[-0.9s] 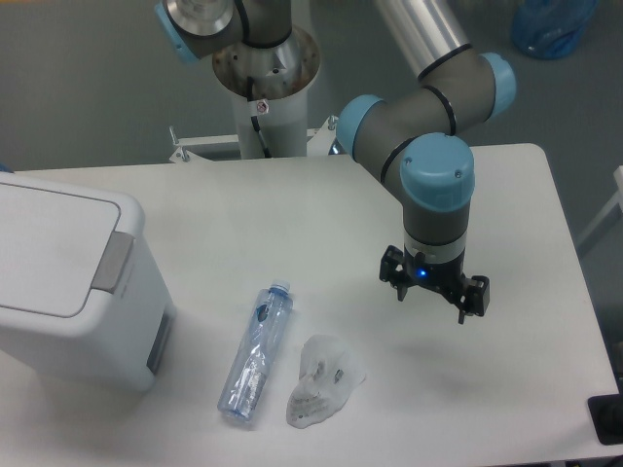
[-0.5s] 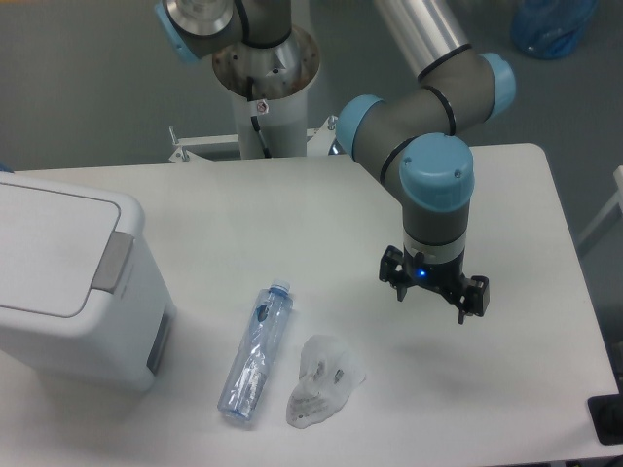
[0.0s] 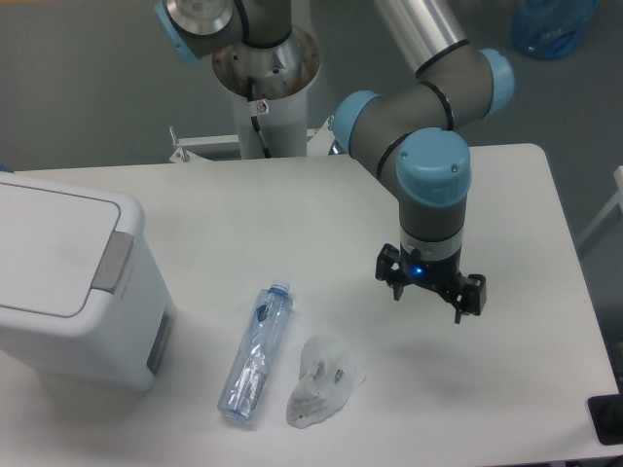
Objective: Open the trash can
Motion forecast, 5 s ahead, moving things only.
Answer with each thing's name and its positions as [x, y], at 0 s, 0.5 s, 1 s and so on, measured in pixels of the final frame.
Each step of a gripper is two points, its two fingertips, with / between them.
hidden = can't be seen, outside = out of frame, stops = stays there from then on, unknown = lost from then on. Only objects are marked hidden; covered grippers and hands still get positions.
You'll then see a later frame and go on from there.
gripper: [479, 322]/[420, 300] [440, 330]/[376, 319] [373, 329]/[304, 319] [264, 310]/[190, 290] [191, 307]/[118, 281] [199, 296]/[126, 271] [201, 299]/[129, 274] [202, 304]/[130, 279] [203, 304]/[131, 280] [205, 304]/[133, 280] [266, 305]/[194, 281]

